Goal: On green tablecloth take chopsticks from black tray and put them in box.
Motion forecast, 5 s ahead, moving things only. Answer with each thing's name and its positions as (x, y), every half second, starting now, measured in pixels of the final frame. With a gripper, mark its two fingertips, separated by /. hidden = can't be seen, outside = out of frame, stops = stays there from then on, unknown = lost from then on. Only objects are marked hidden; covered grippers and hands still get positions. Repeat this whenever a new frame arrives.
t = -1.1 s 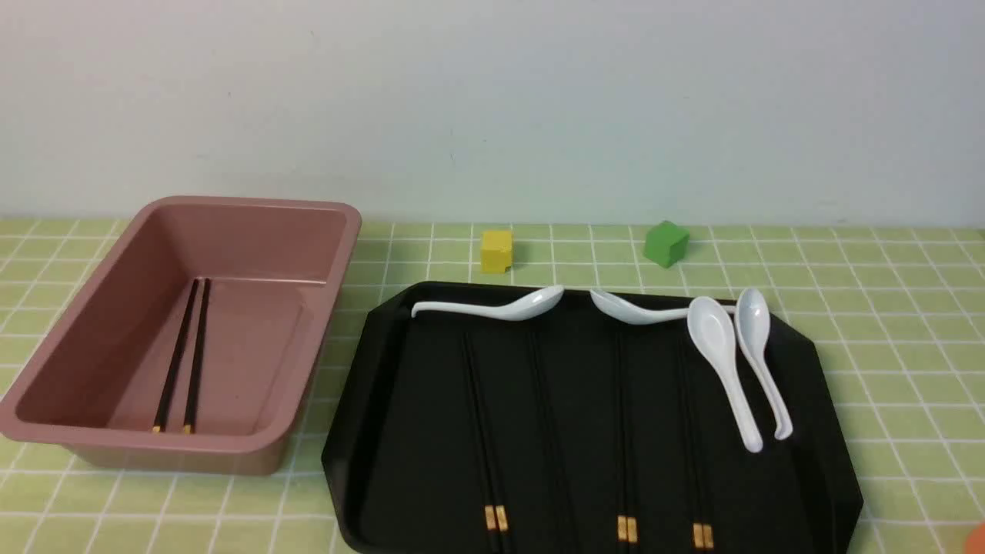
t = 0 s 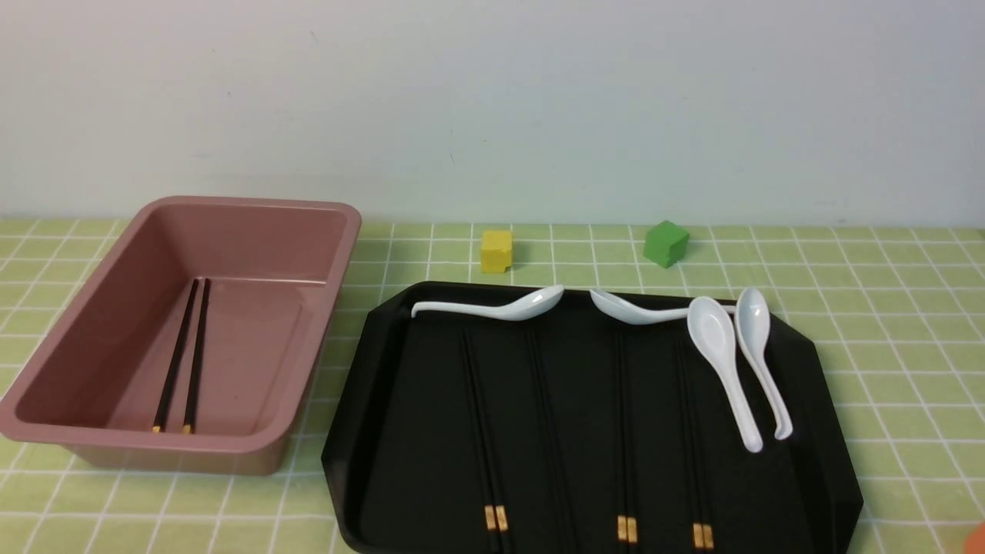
pair of black chopsticks with gold bands: (486, 443) (486, 443) (486, 443) (486, 443) (470, 417) (438, 369) (407, 321) (303, 301) (240, 315) (238, 348) (237, 357)
robot's left gripper: outside outside (141, 420)/(141, 420) (322, 526)/(322, 526) (469, 459)/(495, 453) (476, 487)/(517, 480) (475, 423)/(492, 420) (215, 303)/(233, 302) (221, 365)/(248, 366) (177, 277)/(177, 277) (108, 459)/(108, 459)

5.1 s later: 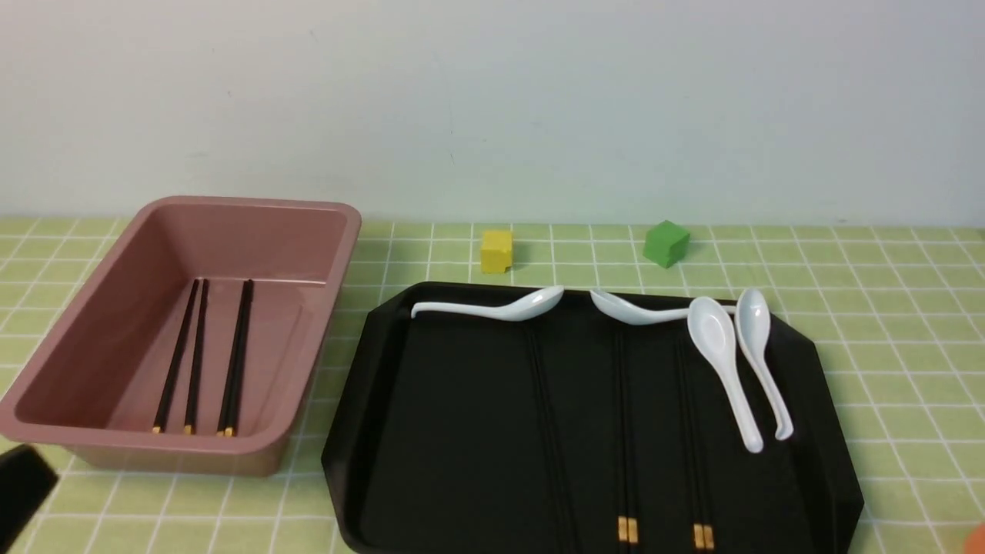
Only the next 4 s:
robot's left gripper: (52, 466)/(52, 466) outside (27, 510)/(27, 510) outside outside stops

